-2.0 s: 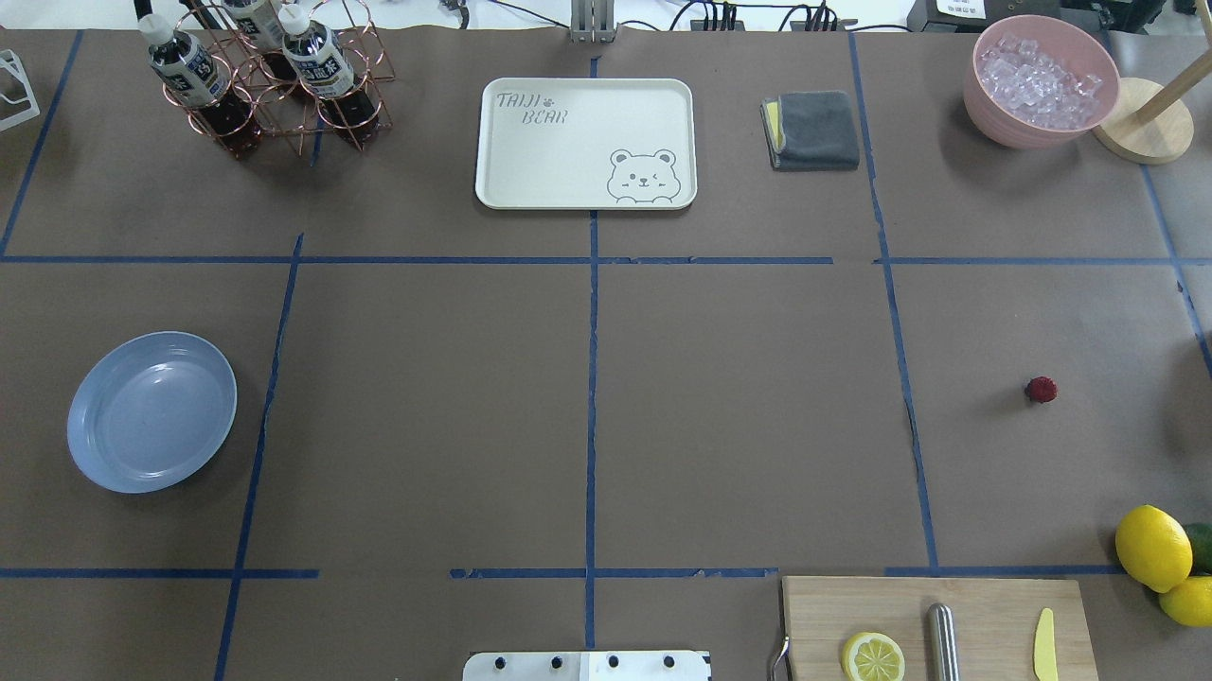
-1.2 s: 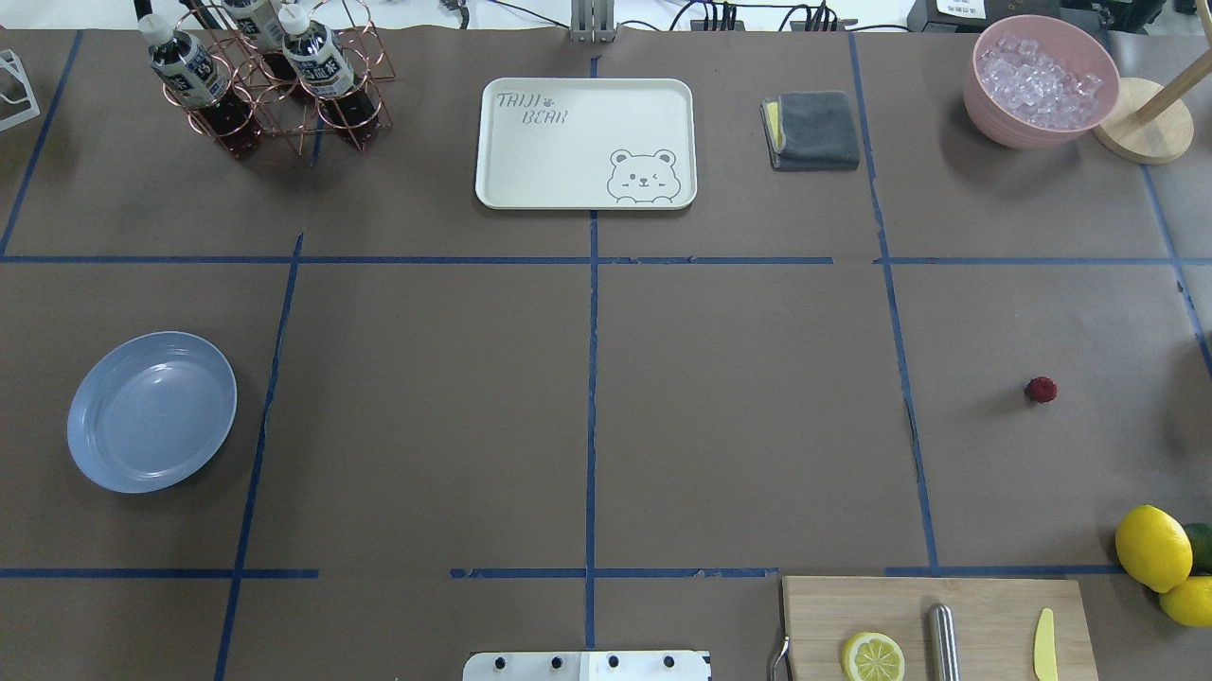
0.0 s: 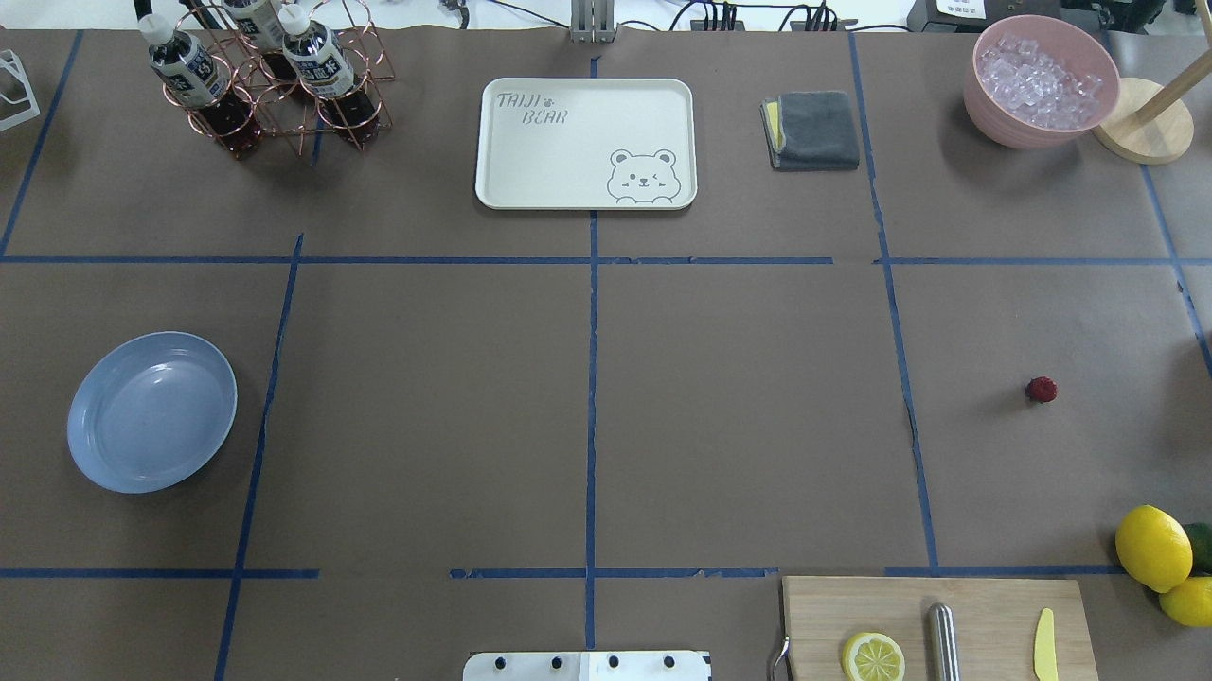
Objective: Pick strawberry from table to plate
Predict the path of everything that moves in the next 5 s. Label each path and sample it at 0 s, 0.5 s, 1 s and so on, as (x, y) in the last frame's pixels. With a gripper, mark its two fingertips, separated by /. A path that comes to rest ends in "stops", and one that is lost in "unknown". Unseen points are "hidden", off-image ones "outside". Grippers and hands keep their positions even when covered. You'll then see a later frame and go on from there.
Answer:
blue plate: (151, 412) (151, 412) (151, 412) (159, 407) (194, 386) (328, 354) (533, 363) (593, 384) (596, 389) stops
robot's left gripper: outside (6, 365)/(57, 385) (60, 377)/(109, 391) (92, 386)/(109, 390) (122, 373)/(126, 374) (242, 353)/(245, 353) (469, 380)/(473, 379) (522, 400)/(526, 399) (524, 406)/(527, 405) (508, 407)/(545, 396) (490, 406)/(550, 387)
robot's right gripper: outside outside outside outside outside outside outside outside outside (1179, 346)/outside (1081, 357)/(1148, 351)

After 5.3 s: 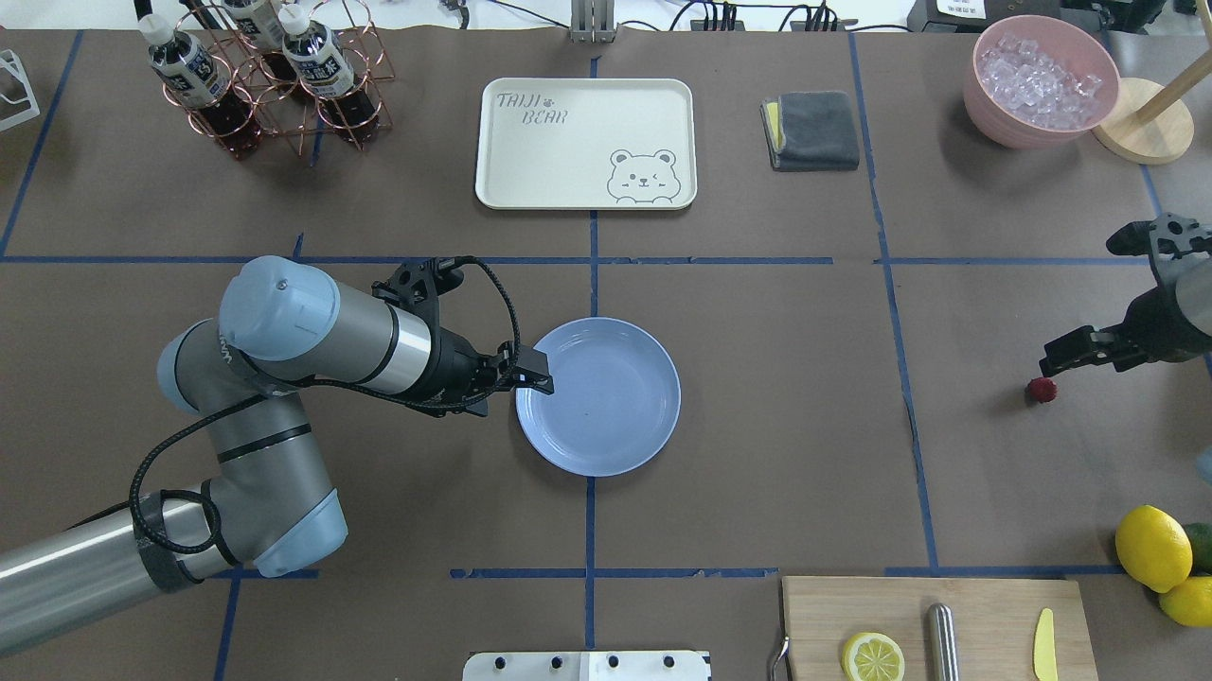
red strawberry: (1040, 390) (1040, 390) (1040, 390) (1027, 385) (851, 383) (682, 389) (609, 404) hidden hidden hidden hidden
robot's left gripper: (489, 406)/(550, 387) (489, 405)/(549, 385) (489, 404)/(549, 384) (489, 404)/(549, 384) (473, 402)/(533, 382) (412, 383)/(471, 367) stops
robot's right gripper: (1040, 370)/(1107, 364) (1005, 392)/(1072, 387) (1007, 392)/(1061, 387) (1009, 384)/(1032, 382) (830, 376)/(853, 381) (641, 381)/(664, 389) (591, 402)/(614, 410) (584, 403)/(607, 410) (582, 399)/(604, 407) (585, 399)/(607, 406) (578, 392)/(618, 406)

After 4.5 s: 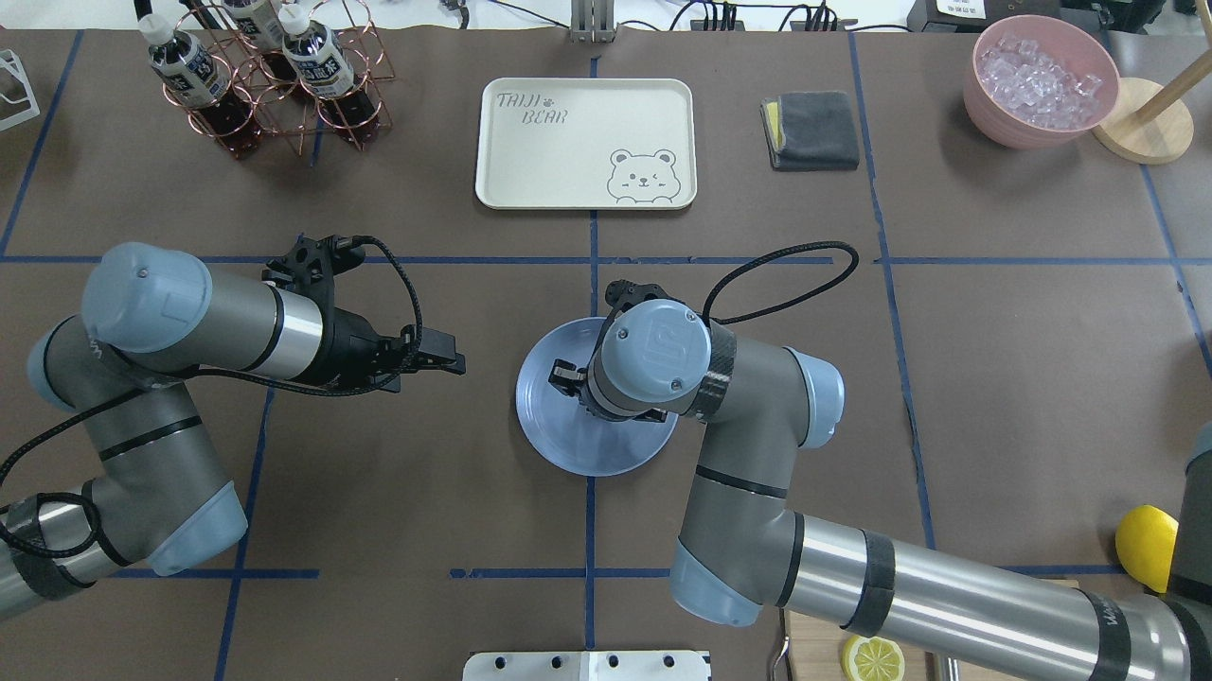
robot's left gripper: (403, 382)/(462, 366) (403, 382)/(462, 366) (375, 376)/(433, 364) (226, 329)/(285, 332) (6, 296)/(66, 321) outside outside outside outside stops
robot's right gripper: (585, 399)/(608, 406) (577, 391)/(619, 405) (635, 334)/(703, 364) (868, 275)/(938, 303) (1123, 252)/(1197, 257) outside outside outside outside stops

